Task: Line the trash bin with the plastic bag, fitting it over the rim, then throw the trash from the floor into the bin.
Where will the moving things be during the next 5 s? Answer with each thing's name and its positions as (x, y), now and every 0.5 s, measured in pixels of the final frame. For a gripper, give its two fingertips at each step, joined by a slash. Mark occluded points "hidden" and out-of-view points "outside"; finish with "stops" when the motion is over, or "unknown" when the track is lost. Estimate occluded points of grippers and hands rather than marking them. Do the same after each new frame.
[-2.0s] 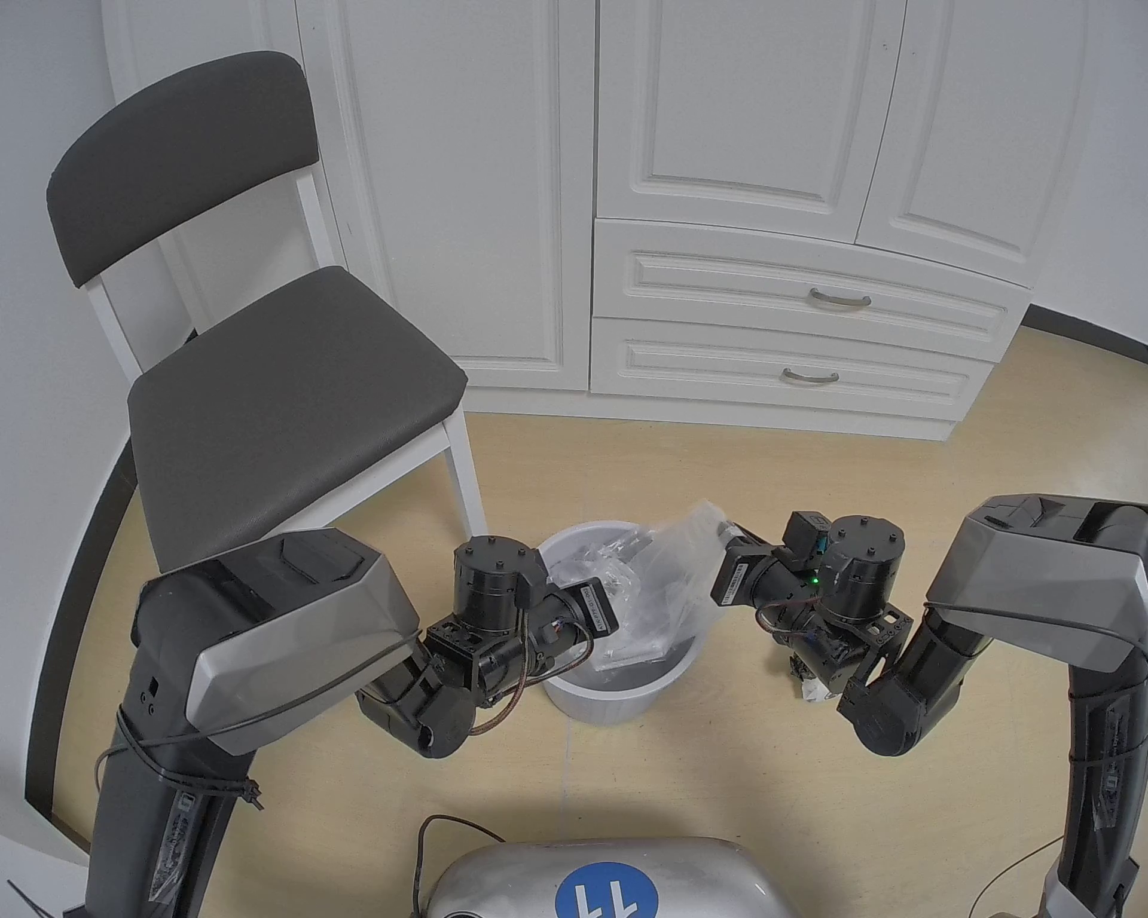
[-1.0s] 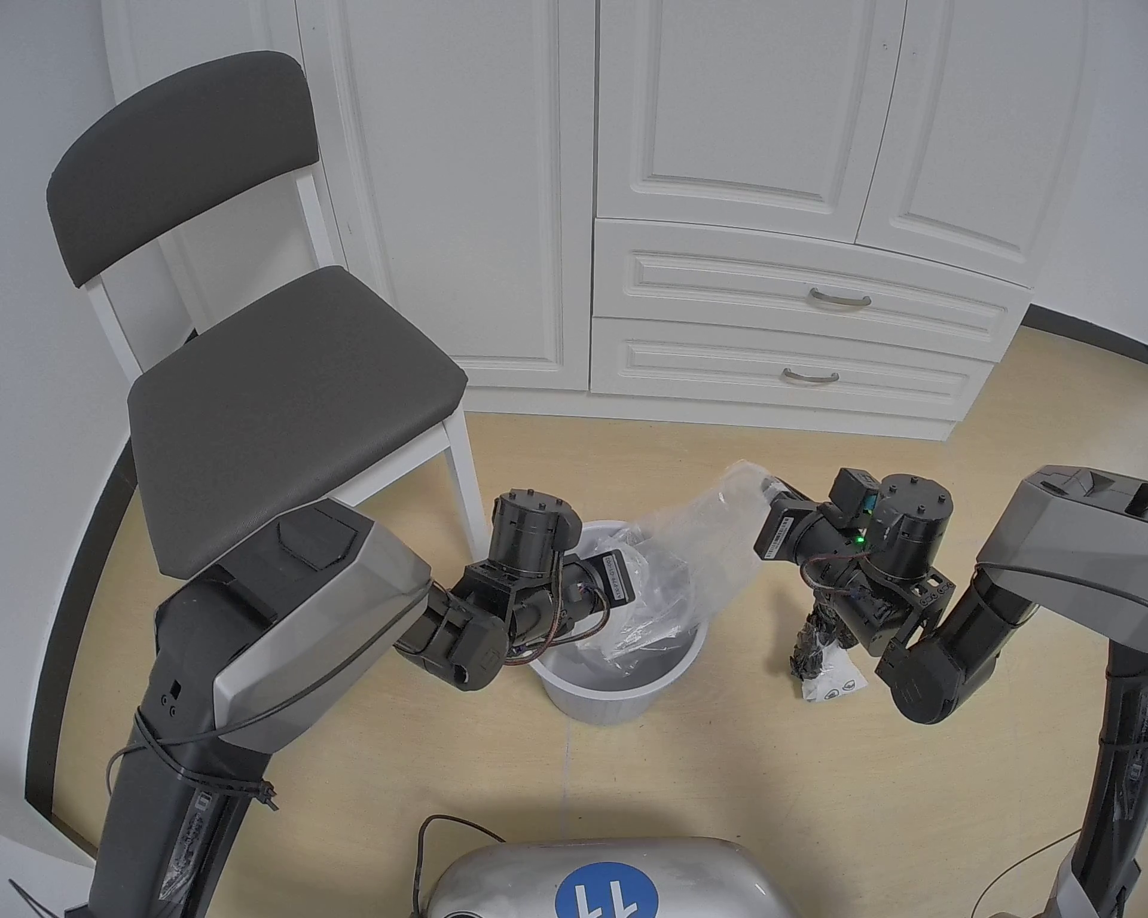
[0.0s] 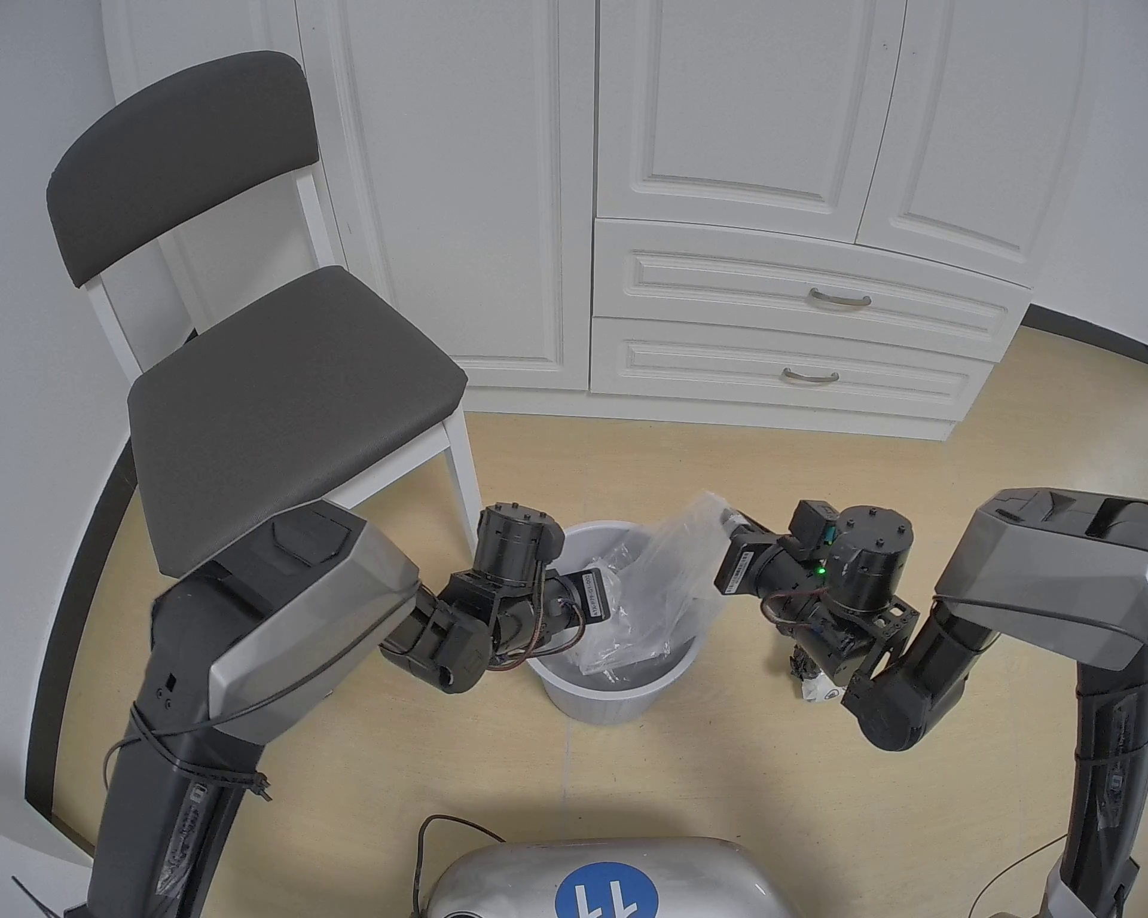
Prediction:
clear plastic bag: (646, 592) (610, 599) (601, 605) (592, 611) (602, 606) (608, 606) (614, 611) (615, 625) (619, 635) (629, 641) (653, 638)
robot's left gripper: (591, 589)/(595, 588) (540, 572)/(544, 572) (518, 579)/(522, 578) (487, 589)/(491, 590) (450, 589)/(454, 590) (436, 592)/(440, 592) (441, 601)/(445, 602) (435, 620)/(439, 621) (433, 655)/(437, 657) (464, 634)/(468, 634) (516, 608)/(521, 609)
robot's right gripper: (726, 514)/(730, 515) (665, 563)/(669, 563) (664, 594)/(668, 594) (691, 578)/(694, 578) (759, 565)/(762, 565) (788, 580)/(792, 580) (805, 606)/(808, 606) (815, 610)/(818, 608) (824, 663)/(827, 661) (819, 656)/(822, 654) (843, 641)/(846, 639)

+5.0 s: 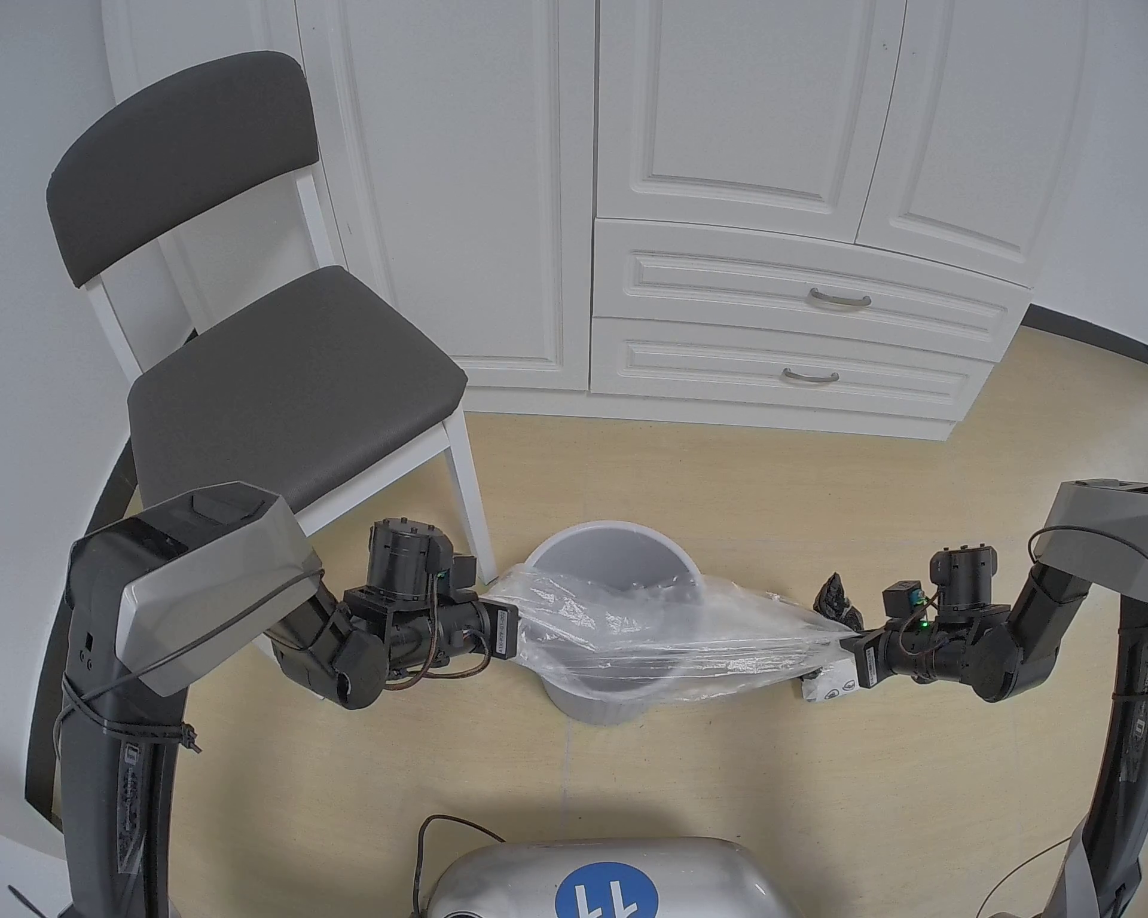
clear plastic bag: (653, 638) (633, 665) (628, 658) (624, 655) (622, 650) (624, 645) stops
robot's left gripper: (516, 608)/(521, 609) (482, 651)/(486, 652) (480, 628)/(484, 629) (480, 640)/(484, 641) (485, 612)/(488, 613) (483, 600)/(487, 601) (474, 598)/(478, 599) (477, 598)/(481, 598) (478, 593)/(482, 593) stops
robot's right gripper: (843, 641)/(846, 639) (816, 684)/(819, 682) (807, 678)/(810, 676) (800, 675)/(803, 672) (772, 693)/(831, 646) (782, 684)/(833, 635) (826, 653)/(859, 611) (769, 593)/(834, 568) (628, 584)/(712, 546) (523, 642)/(601, 587) (530, 656)/(603, 604)

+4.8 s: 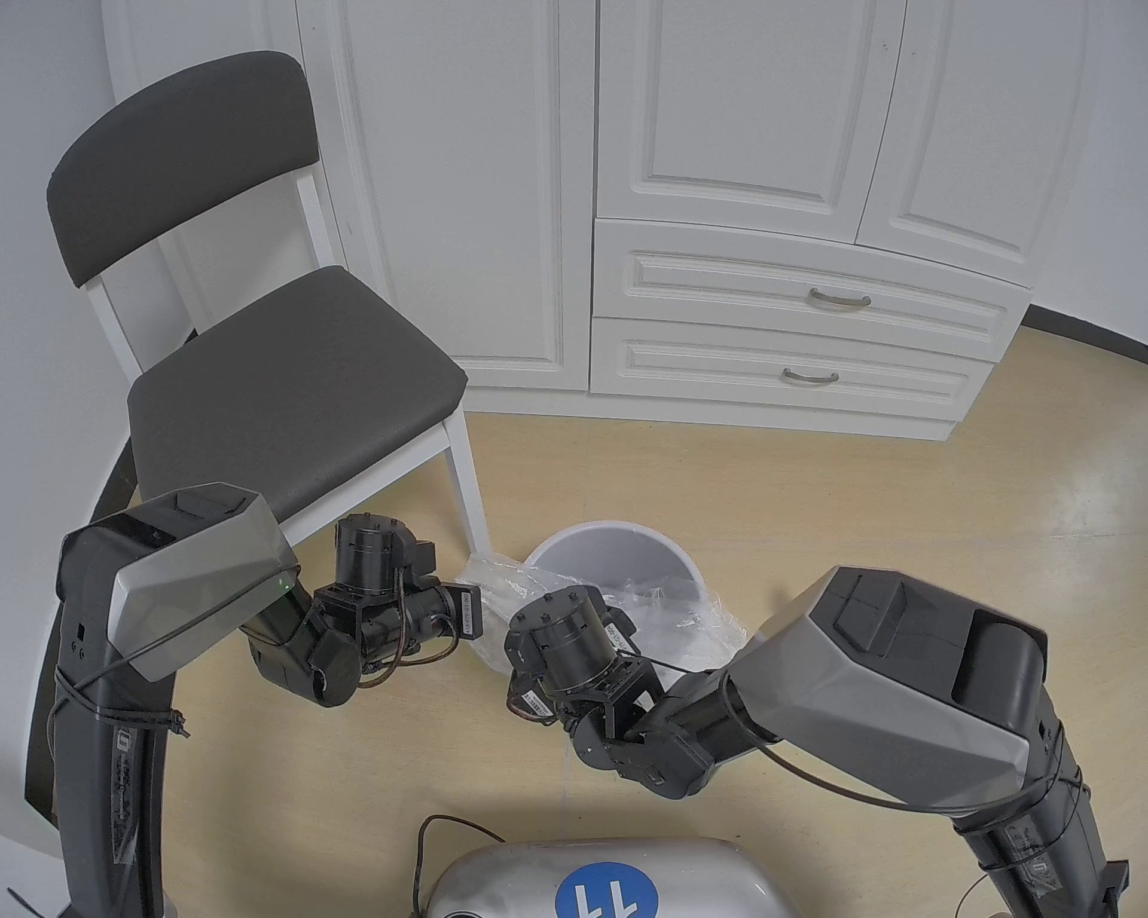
clear plastic bag: (624, 640) (624, 640) (624, 642) (624, 644) (624, 644) (623, 634) (621, 624) (624, 610) (624, 607) (620, 613) (614, 620)
robot's left gripper: (476, 588)/(480, 588) (476, 588)/(480, 589) (476, 586)/(480, 586) (458, 592)/(496, 598) (428, 595)/(494, 614) (431, 601)/(497, 620) (441, 620)/(506, 642) (461, 585)/(520, 619) (468, 580)/(527, 614) (476, 580)/(536, 614) (484, 585)/(556, 610)
robot's right gripper: (524, 665)/(597, 609) (545, 650)/(618, 603) (589, 637)/(662, 594) (588, 634)/(662, 589) (596, 629)/(669, 584) (632, 595)/(644, 588) (627, 530)/(631, 528) (651, 510)/(655, 509) (651, 468)/(664, 466) (597, 478)/(676, 462) (607, 582)/(691, 557)

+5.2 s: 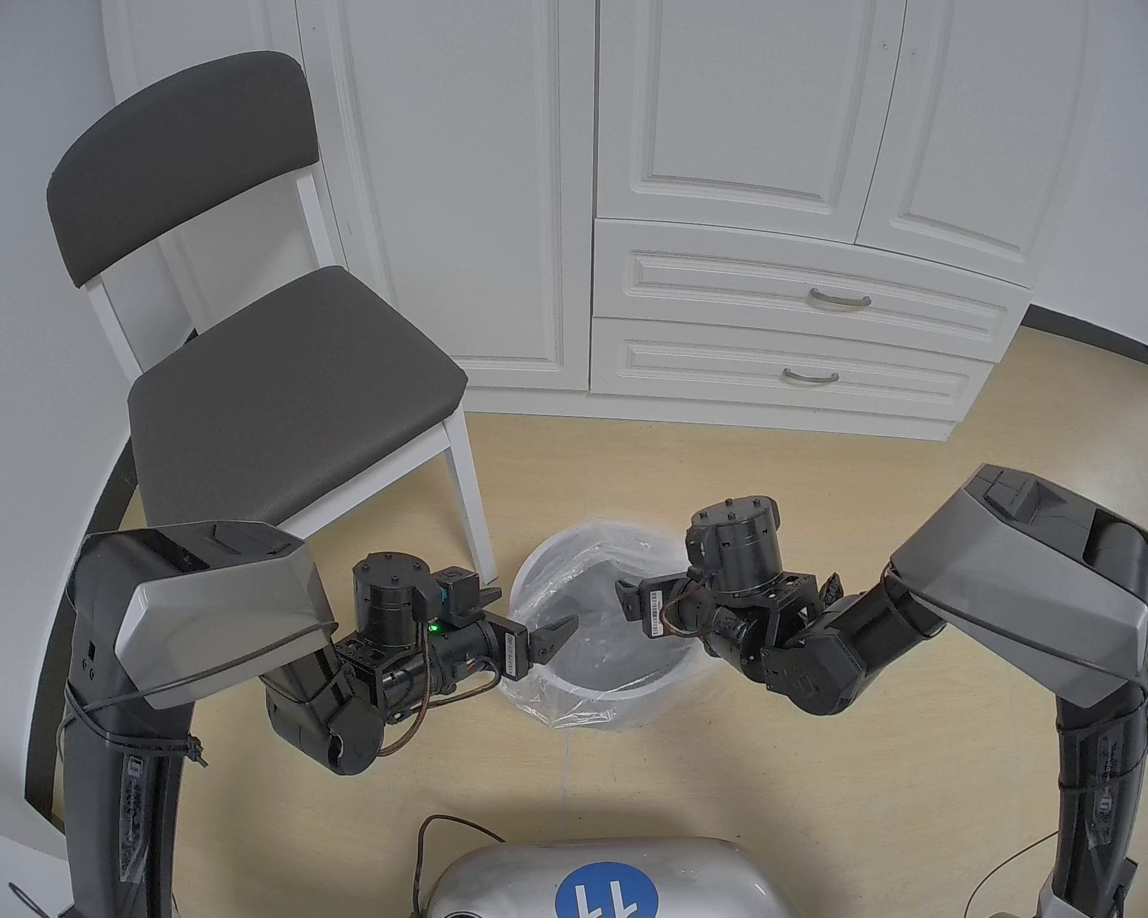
clear plastic bag: (613, 622) (613, 622) (613, 620) (613, 617) (614, 613) (615, 610) (610, 604) (610, 597) (611, 601) stops
robot's left gripper: (499, 592)/(573, 617) (484, 599)/(559, 619) (455, 575)/(530, 583) (442, 553)/(516, 554) (454, 563)/(525, 559) (452, 544)/(522, 536) (445, 532)/(515, 521) (443, 529)/(511, 516) (436, 541)/(503, 528) (433, 544)/(500, 531) (425, 565)/(492, 553)
robot's right gripper: (623, 583)/(709, 567) (658, 595)/(739, 589) (697, 561)/(771, 564) (706, 540)/(775, 551) (705, 533)/(770, 551) (702, 526)/(765, 547) (699, 515)/(760, 539) (699, 500)/(758, 528) (700, 509)/(759, 536) (708, 524)/(763, 558) (711, 529)/(764, 568)

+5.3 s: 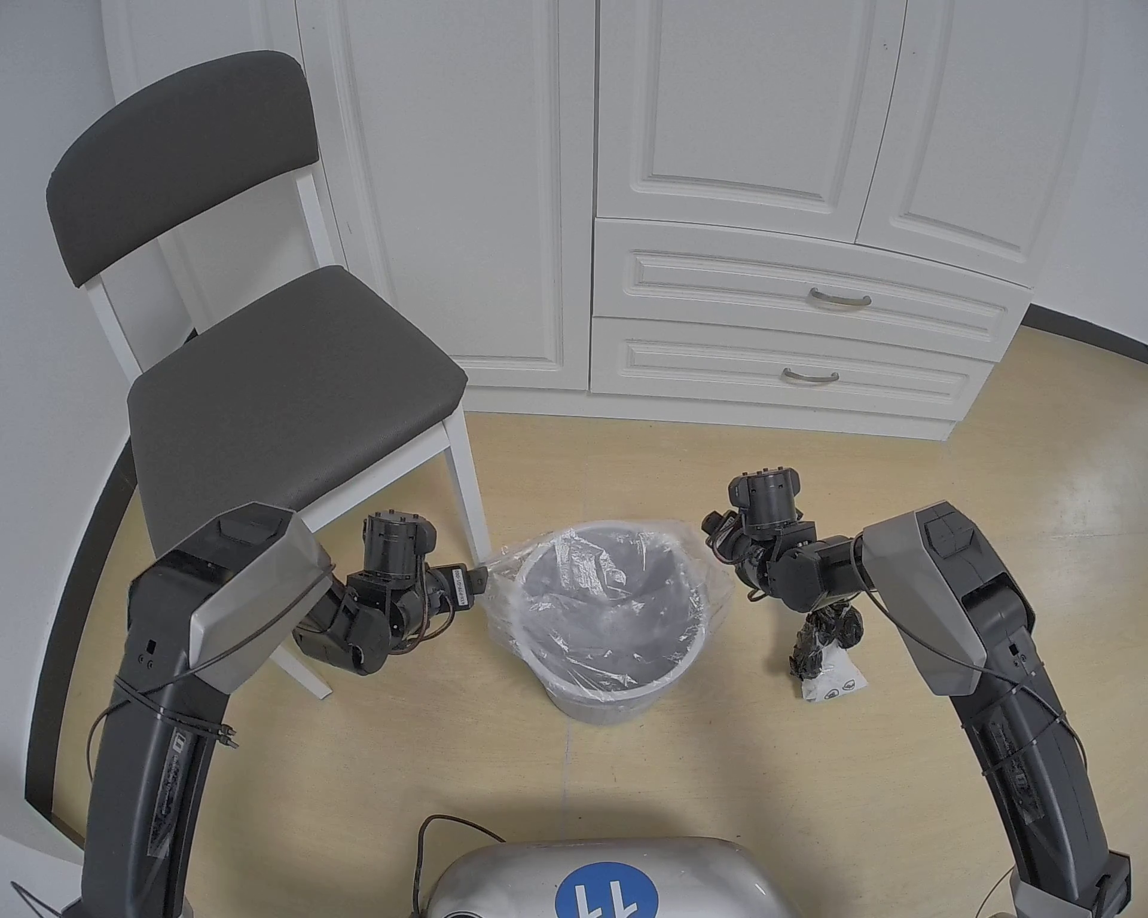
robot's left gripper: (414, 579)/(482, 570) (398, 603)/(470, 611) (403, 620)/(475, 639) (414, 615)/(486, 636) (414, 612)/(487, 633) (411, 601)/(484, 621) stops
robot's right gripper: (711, 521)/(764, 561) (717, 485)/(772, 528) (695, 500)/(762, 534) (622, 598)/(707, 610) (565, 623)/(652, 613) (544, 699)/(626, 677) (546, 648)/(628, 633) (544, 657)/(622, 643) (587, 643)/(592, 643) (578, 686)/(582, 685) (576, 712)/(586, 708)

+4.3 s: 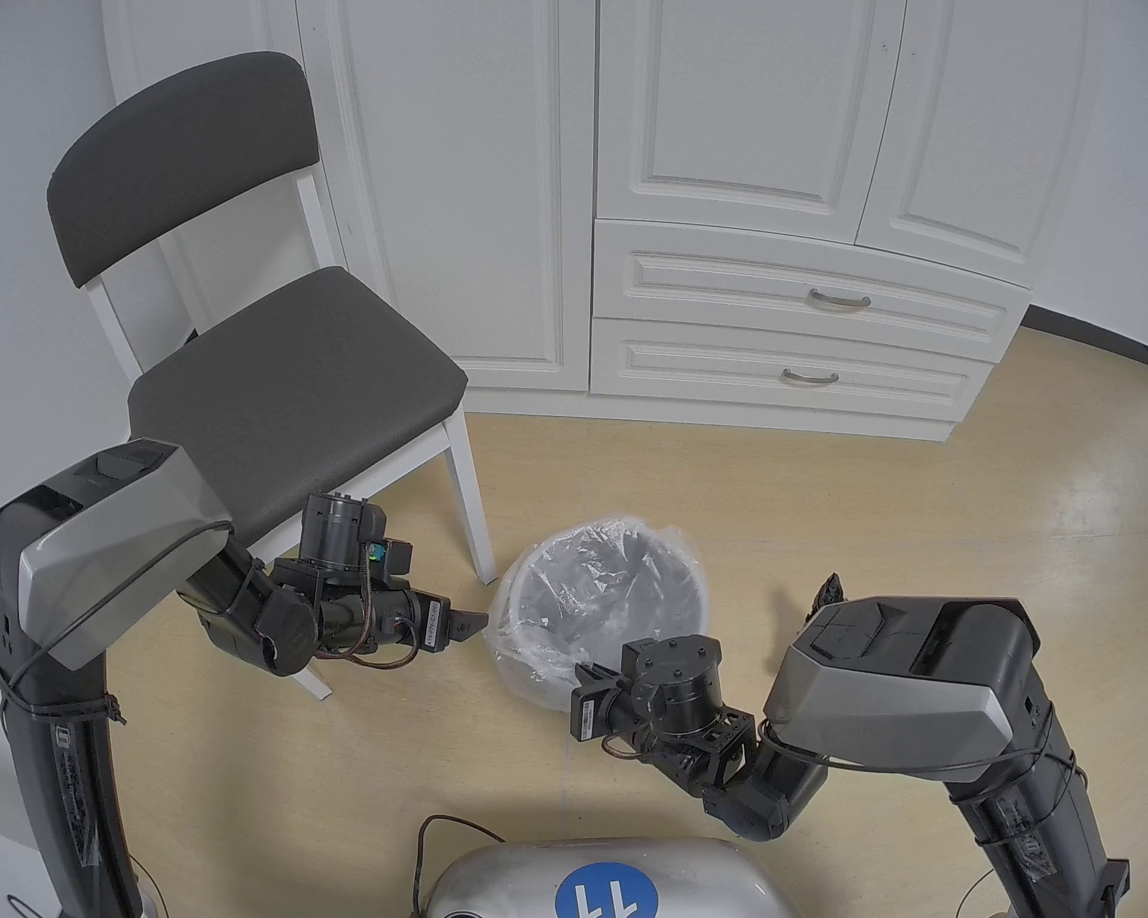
robot's left gripper: (411, 596)/(484, 617) (410, 595)/(484, 616) (416, 601)/(489, 622) (450, 629)/(525, 656) (471, 638)/(548, 662) (460, 654)/(534, 683) (439, 648)/(511, 674) (430, 638)/(502, 661) (424, 616)/(497, 640) (438, 618)/(510, 642) (418, 622)/(489, 643)
robot's right gripper: (580, 667)/(584, 666) (578, 702)/(582, 701) (541, 733)/(618, 703) (494, 758)/(576, 728) (498, 711)/(588, 680) (544, 642)/(634, 619) (569, 621)/(658, 600) (611, 615)/(699, 600) (689, 580)/(770, 580) (693, 587)/(771, 587) (691, 593)/(768, 593)

